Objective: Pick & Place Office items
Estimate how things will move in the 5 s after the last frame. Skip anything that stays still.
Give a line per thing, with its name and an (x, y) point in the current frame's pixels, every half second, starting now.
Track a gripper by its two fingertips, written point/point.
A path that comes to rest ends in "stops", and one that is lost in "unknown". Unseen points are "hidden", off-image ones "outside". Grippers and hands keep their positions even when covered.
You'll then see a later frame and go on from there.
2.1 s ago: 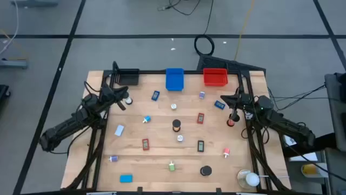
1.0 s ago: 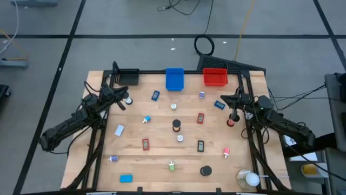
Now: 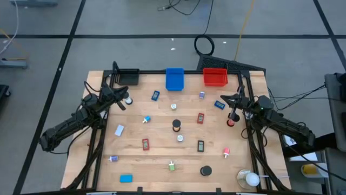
robot's right gripper: (219, 99)/(219, 99) (219, 99)/(219, 98) (222, 104)/(222, 103) (222, 104)/(221, 104) (222, 103)/(222, 103) (223, 100)/(223, 99) (220, 96)/(220, 96) (216, 95)/(216, 95) (217, 93)/(217, 93) (214, 91)/(214, 91) (210, 92)/(210, 92)

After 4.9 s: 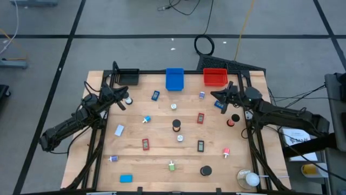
robot's right gripper: (211, 92)/(211, 92) (207, 94)/(207, 94) (205, 100)/(205, 100) (207, 95)/(207, 95) (196, 93)/(196, 93) (195, 92)/(195, 92) (196, 91)/(200, 89) (200, 94)/(202, 94) (199, 95)/(206, 94) stops

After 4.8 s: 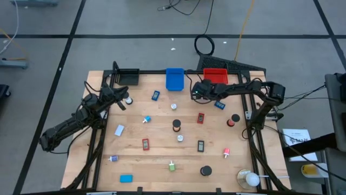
robot's right gripper: (198, 94)/(204, 94) (200, 95)/(205, 95) (199, 97)/(203, 96) (203, 90)/(207, 89) (210, 76)/(214, 75) (209, 77)/(212, 77) (206, 78)/(211, 78) (206, 73)/(211, 72) (201, 78)/(201, 78) (199, 88)/(199, 88) (200, 86)/(200, 86)

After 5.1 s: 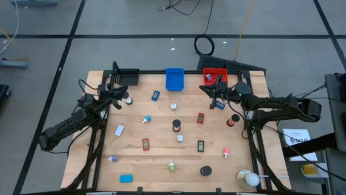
robot's left gripper: (128, 86)/(128, 87) (138, 89)/(138, 89) (150, 93)/(150, 93) (154, 96)/(154, 96) (154, 97)/(155, 98) (153, 103)/(153, 103) (158, 99)/(162, 102) (151, 93)/(159, 96) (154, 96)/(159, 99) (151, 93)/(156, 94) (169, 78)/(173, 79)

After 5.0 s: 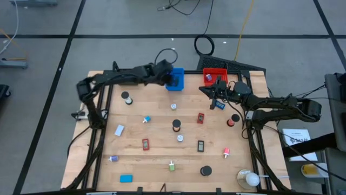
robot's left gripper: (169, 78)/(173, 79) (169, 74)/(174, 74) (170, 77)/(174, 77) (169, 76)/(175, 77) (169, 77)/(170, 78) (167, 90)/(167, 90) (162, 90)/(162, 90) (165, 90)/(165, 90) stops

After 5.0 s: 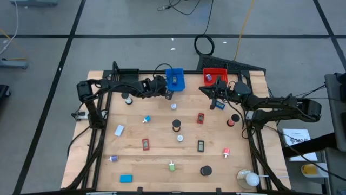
white thread spool: (127, 98) (127, 98) hidden hidden hidden hidden (127, 98) (128, 96) (126, 82) (124, 75) (124, 74)
robot's left gripper: (166, 89)/(166, 89) (162, 97)/(162, 97) (141, 107)/(141, 108) (137, 108)/(138, 108) (128, 100)/(132, 102) (121, 92)/(131, 97) (122, 94)/(131, 98) (125, 95)/(131, 98) (122, 76)/(128, 77) (119, 73)/(126, 73) (119, 71)/(126, 70)

